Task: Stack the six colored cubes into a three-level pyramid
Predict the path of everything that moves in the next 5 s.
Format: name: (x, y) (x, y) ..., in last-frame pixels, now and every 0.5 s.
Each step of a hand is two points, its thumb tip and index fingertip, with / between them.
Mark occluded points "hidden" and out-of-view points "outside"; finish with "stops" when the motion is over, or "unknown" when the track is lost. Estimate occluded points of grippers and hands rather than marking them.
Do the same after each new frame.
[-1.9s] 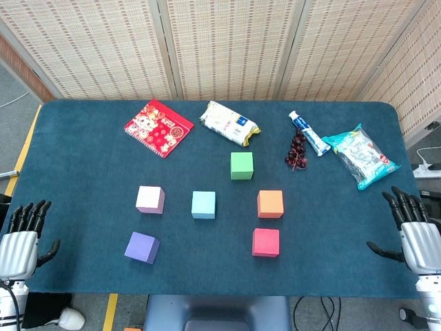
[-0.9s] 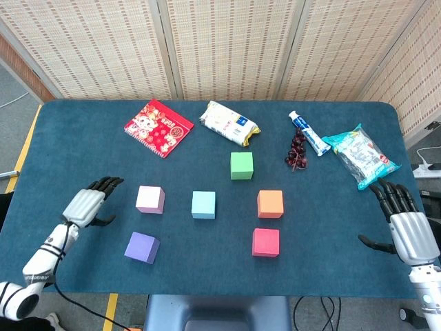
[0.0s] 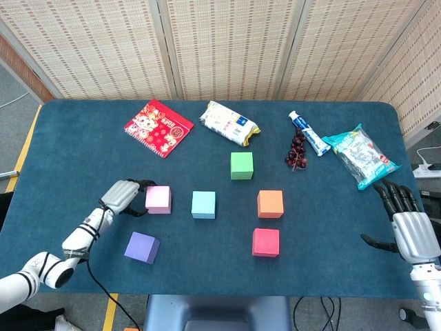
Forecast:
light pink cube: (158, 200) (181, 205) (182, 202) (182, 204) (184, 204) stops
left robot hand: (147, 210)/(156, 185) (169, 214)/(179, 190) (171, 212)/(181, 187) (171, 214)/(181, 189) (174, 215)/(184, 190) (175, 215)/(187, 189) (169, 218)/(182, 186) (145, 214)/(155, 178) (130, 214)/(137, 177) (125, 218)/(131, 179) (123, 218)/(129, 179)
right robot hand: (361, 235)/(374, 185) (365, 237)/(378, 186) (367, 237)/(381, 187) (368, 239)/(382, 188) (369, 239)/(384, 188) (369, 239)/(385, 188) (347, 237)/(353, 187) (311, 223)/(308, 175) (292, 218)/(283, 173) (282, 217)/(274, 181) (274, 216)/(271, 188)

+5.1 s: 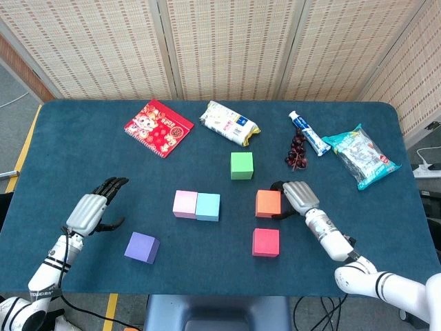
orange cube: (268, 204) (248, 204) (234, 207) (230, 207) stops
left robot hand: (123, 218)/(129, 179) (121, 217)/(125, 179) (118, 217)/(122, 179) (117, 218)/(120, 179) (117, 218)/(121, 179) (118, 218)/(120, 179) (117, 218)/(120, 179) (120, 216)/(124, 179) (135, 216)/(144, 180) (157, 217)/(168, 182) (169, 219)/(182, 186)
right robot hand: (272, 216)/(271, 189) (252, 216)/(251, 189) (238, 218)/(235, 191) (234, 218)/(231, 191) (234, 217)/(231, 190) (232, 217)/(228, 189) (232, 219)/(223, 186) (240, 217)/(229, 175) (272, 201)/(269, 151) (311, 205)/(316, 153) (328, 208)/(337, 155)

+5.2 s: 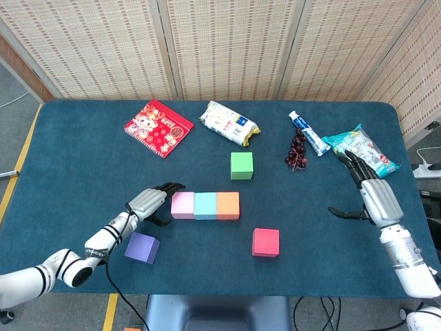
left robot hand: (171, 220)/(185, 187) (173, 220)/(187, 189) (174, 221)/(189, 190) (176, 223)/(190, 191) (177, 223)/(191, 192) (178, 223)/(192, 192) (177, 224)/(191, 192) (170, 220)/(183, 186) (148, 223)/(162, 189) (126, 246)/(144, 213) (130, 261)/(151, 227)

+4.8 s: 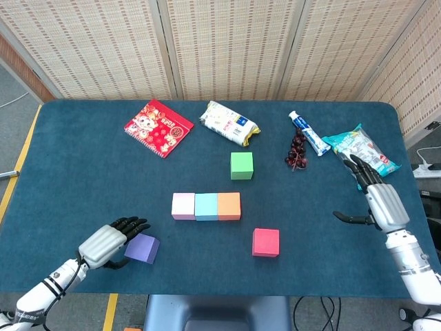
purple cube: (142, 248) (142, 248) (143, 246) (152, 219) (170, 200) (193, 198) stops
left robot hand: (129, 259)/(150, 226) (132, 263)/(153, 230) (135, 257)/(151, 232) (145, 228)/(154, 207) (165, 210)/(172, 188) (190, 209)/(197, 187) stops
right robot hand: (333, 212)/(344, 161) (335, 214)/(345, 163) (335, 215)/(345, 163) (337, 215)/(349, 163) (342, 216)/(354, 163) (345, 215)/(357, 163) (347, 216)/(360, 163) stops

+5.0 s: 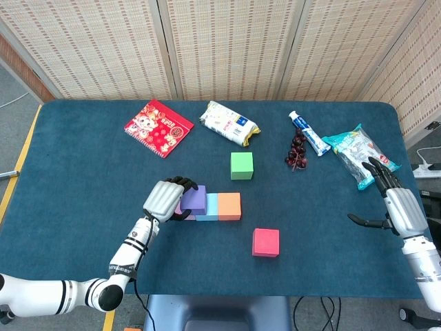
left robot hand: (190, 210)/(198, 190) (190, 212)/(203, 177) (188, 212)/(201, 179) (190, 210)/(199, 185) (189, 211)/(199, 187) (188, 210)/(199, 187) (188, 210)/(199, 188) (188, 212)/(201, 186) (176, 211)/(188, 178) (146, 202)/(153, 164) (130, 205)/(135, 172)
right robot hand: (348, 215)/(362, 163) (349, 215)/(363, 163) (349, 215)/(364, 163) (350, 215)/(365, 163) (349, 215)/(364, 163) (348, 216)/(363, 163) (347, 216)/(362, 163) (348, 215)/(363, 163) (341, 212)/(354, 161) (323, 205)/(326, 156) (283, 192)/(274, 148)

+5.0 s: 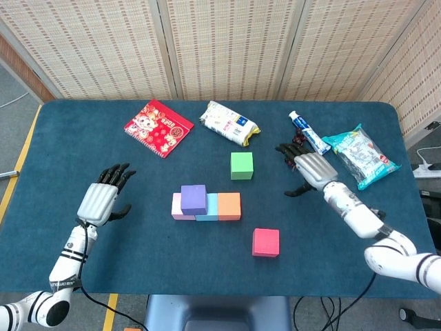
green cube: (242, 165) (242, 165) (242, 165) (243, 167) (247, 188) (231, 196) (223, 198) (220, 199) stops
left robot hand: (130, 205)/(136, 172) (124, 210)/(127, 176) (118, 212)/(119, 178) (113, 212)/(114, 178) (109, 212)/(113, 179) (107, 217)/(109, 184) (105, 218)/(107, 185) stops
right robot hand: (285, 193)/(276, 148) (257, 181)/(247, 144) (245, 179)/(239, 149) (246, 179)/(243, 150) (250, 202)/(245, 170) (234, 209)/(229, 178) (225, 211)/(220, 180) (222, 212)/(217, 181) (221, 212)/(216, 182) (222, 213)/(215, 180) (223, 215)/(212, 175)

